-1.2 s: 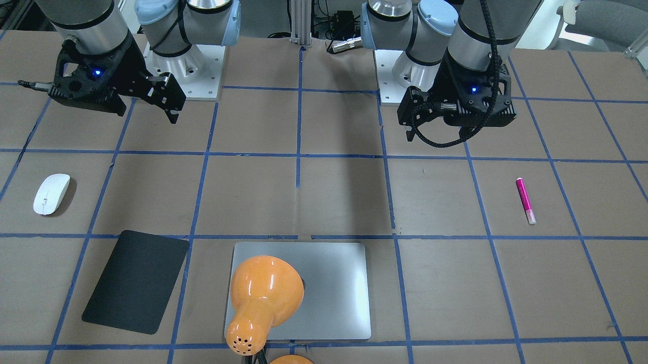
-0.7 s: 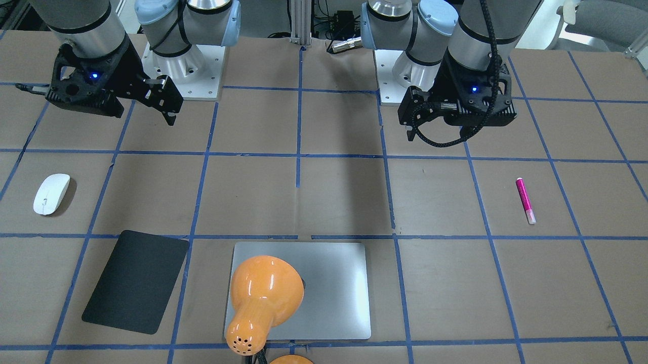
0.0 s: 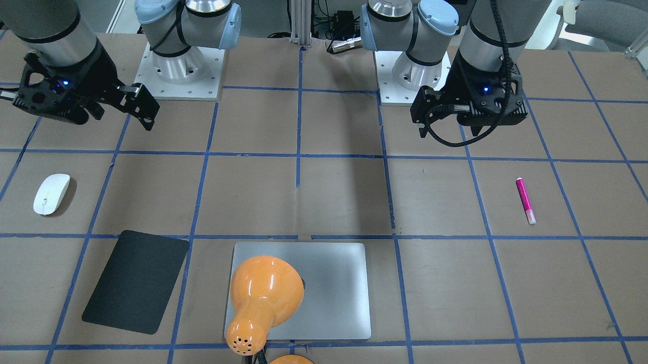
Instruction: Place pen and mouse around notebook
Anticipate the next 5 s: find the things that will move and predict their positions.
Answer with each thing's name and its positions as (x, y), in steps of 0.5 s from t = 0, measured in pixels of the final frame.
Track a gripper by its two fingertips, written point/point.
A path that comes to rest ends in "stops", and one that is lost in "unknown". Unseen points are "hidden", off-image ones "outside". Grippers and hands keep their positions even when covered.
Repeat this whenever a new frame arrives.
white computer mouse: (52, 194) (52, 194) (52, 194) (52, 194) (52, 194) (52, 194) (51, 194) (48, 194) (45, 195) (33, 207) (65, 242)
pink pen: (525, 200) (525, 200) (525, 200) (525, 200) (525, 200) (521, 198) (493, 192) (425, 189) (359, 187) (312, 199) (304, 202)
robot's left gripper: (484, 134)/(437, 136) (543, 147)/(501, 150) (562, 171)/(524, 170) (545, 186)/(514, 185) (535, 196)/(514, 195) (524, 196)/(518, 196) (500, 189)/(495, 191) (441, 187)/(437, 190) (356, 183)/(353, 188) (308, 196)/(307, 202) (296, 198)/(294, 209)
robot's right gripper: (132, 129)/(88, 117) (91, 137)/(49, 125) (73, 149)/(30, 141) (60, 162)/(22, 158) (59, 181)/(24, 177) (64, 188)/(30, 184) (69, 194)/(36, 190) (68, 195)/(39, 192) (60, 196)/(38, 193) (52, 209)/(27, 207) (82, 247)/(56, 244)

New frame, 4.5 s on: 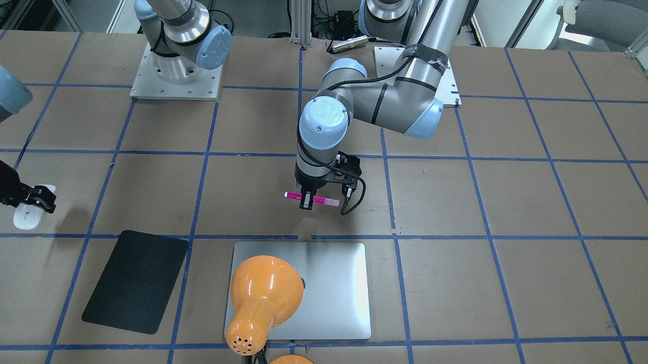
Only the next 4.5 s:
white computer mouse: (33, 207) (65, 242) (89, 262) (110, 274) (131, 286) stops
pink pen: (312, 199) (304, 202) stops
robot's left gripper: (308, 196)/(307, 202) (296, 198)/(294, 209) (313, 185)/(299, 214) (370, 150)/(336, 170) (416, 135)/(371, 134) (448, 139)/(402, 131) (447, 141)/(399, 137) (442, 140)/(395, 136) stops
robot's right gripper: (52, 209)/(27, 207) (82, 247)/(56, 244) (124, 277)/(98, 272) (142, 286)/(118, 282) (146, 286)/(119, 280) (140, 282)/(101, 275) (148, 229)/(103, 220) (154, 148)/(107, 138) (161, 128)/(113, 119) (162, 130)/(114, 121)

